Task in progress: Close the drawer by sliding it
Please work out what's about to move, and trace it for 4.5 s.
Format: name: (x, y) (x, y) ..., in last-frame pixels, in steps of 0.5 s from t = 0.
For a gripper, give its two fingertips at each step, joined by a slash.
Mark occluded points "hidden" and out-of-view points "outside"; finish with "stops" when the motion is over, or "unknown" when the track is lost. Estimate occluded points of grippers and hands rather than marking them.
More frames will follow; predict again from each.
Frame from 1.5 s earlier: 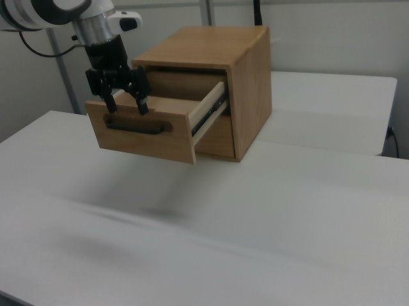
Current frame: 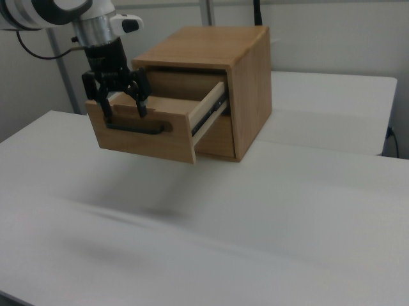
wooden drawer with black handle: (157, 121) (159, 119) (161, 117) (168, 109) (177, 99) (181, 95) (184, 90) stops
gripper: (144, 116)/(112, 117) (140, 139)/(120, 140) (136, 145)/(136, 145) (156, 127)/(156, 127) (182, 101)/(182, 101) (188, 96)/(188, 96) (189, 95)/(189, 94) (188, 92)/(187, 92) (146, 106)/(138, 101) (110, 113)/(92, 105)

